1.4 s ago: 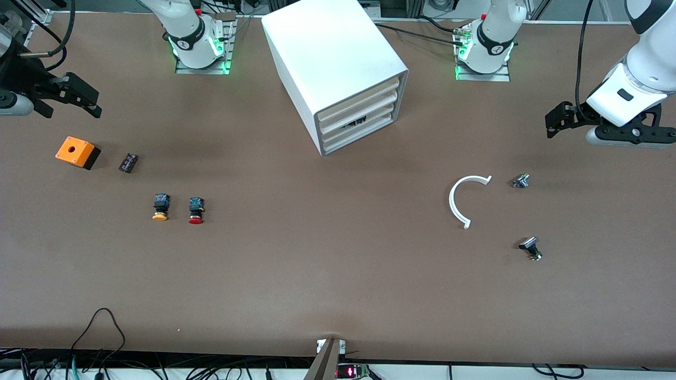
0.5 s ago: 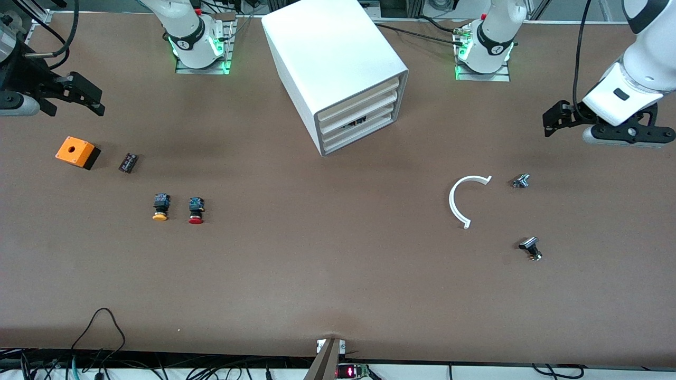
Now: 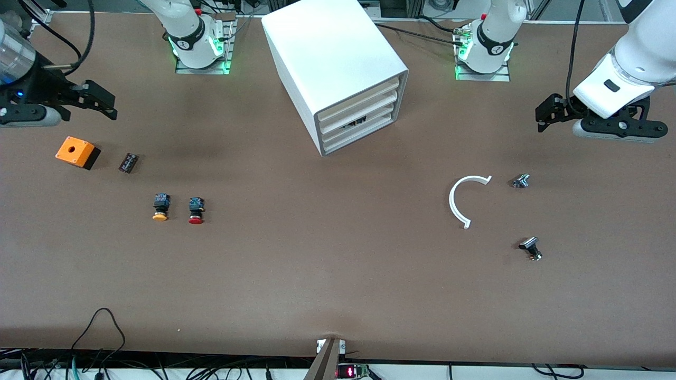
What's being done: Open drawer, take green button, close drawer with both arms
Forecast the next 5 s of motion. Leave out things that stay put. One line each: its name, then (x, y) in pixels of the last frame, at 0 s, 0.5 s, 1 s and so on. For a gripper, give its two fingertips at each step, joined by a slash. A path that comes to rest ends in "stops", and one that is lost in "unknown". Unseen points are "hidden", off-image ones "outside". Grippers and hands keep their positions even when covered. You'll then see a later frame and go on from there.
robot's left gripper: (540, 129)/(584, 132) (538, 128)/(582, 132) (525, 118)/(566, 123) (473, 106)/(502, 115) (452, 110)/(471, 126) (422, 136)/(433, 151) (391, 128)/(396, 143) (386, 127)/(387, 142) (375, 120)/(376, 128) (372, 115)/(372, 123) (373, 121)/(373, 123)
robot's right gripper: (71, 117)/(114, 116) (101, 134)/(141, 134) (140, 150)/(176, 153) (167, 164)/(201, 169) (202, 174)/(234, 183) (232, 175)/(262, 188) (264, 177)/(292, 193) (288, 180)/(314, 199) (301, 182)/(325, 203) (310, 183)/(332, 205) (317, 180)/(338, 204)

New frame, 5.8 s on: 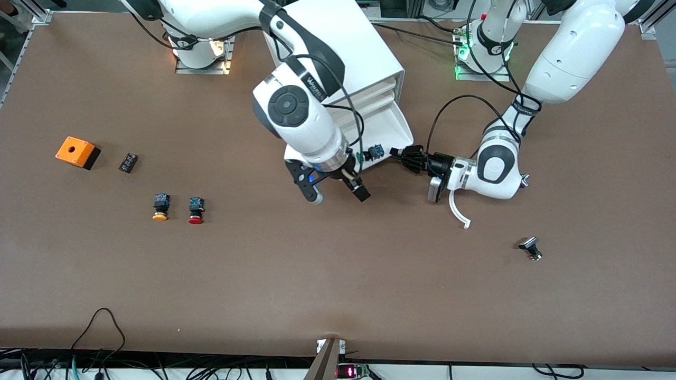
white bottom drawer: (364, 134) (369, 142) stops
green push button: (370, 154) (376, 162) (377, 166) (377, 166) (376, 166) (365, 173) (321, 191) (280, 200) (254, 202) (228, 204) (228, 206)
robot's left gripper: (390, 152)/(390, 154) (396, 159)/(396, 161) (410, 164)/(412, 174) (434, 165)/(442, 175) (466, 169)/(485, 177) (478, 170)/(507, 178) (472, 171)/(503, 174) (472, 171)/(503, 174) (449, 178)/(480, 176) (413, 190)/(441, 181) (405, 192)/(433, 183)
robot's right gripper: (347, 170)/(364, 195) (365, 159)/(382, 183) (371, 151)/(387, 174) (373, 150)/(389, 172) (379, 157)/(386, 167) (374, 160)/(381, 170) (321, 179)/(333, 186) (251, 193)/(265, 194) (222, 201)/(234, 200) stops

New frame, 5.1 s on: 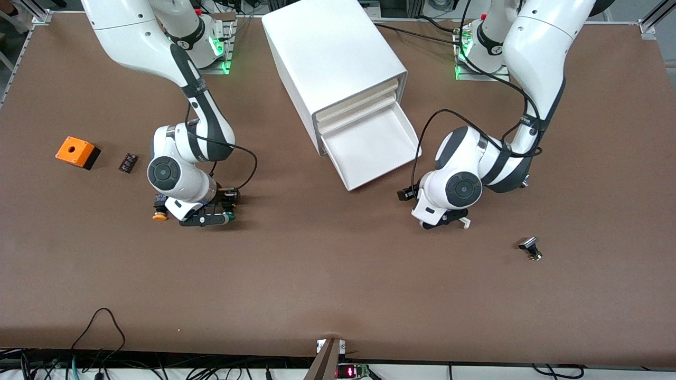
white bottom drawer: (372, 146) (372, 146) (372, 146) (369, 143) (365, 136) (358, 123) (351, 111) stops
robot's left gripper: (405, 192)/(432, 182) (403, 188)/(430, 179) (400, 185)/(427, 177) (388, 178)/(414, 167) (380, 170)/(406, 159) (370, 158)/(396, 147) (361, 142)/(387, 132) (359, 134)/(385, 125) (365, 140)/(391, 130) (407, 166)/(437, 156) (462, 171)/(501, 168)
robot's right gripper: (216, 202)/(233, 201) (201, 214)/(230, 212) (149, 201)/(183, 200) (110, 165)/(149, 164) (87, 139)/(128, 140) (67, 124)/(109, 126) (66, 120)/(107, 123) stops

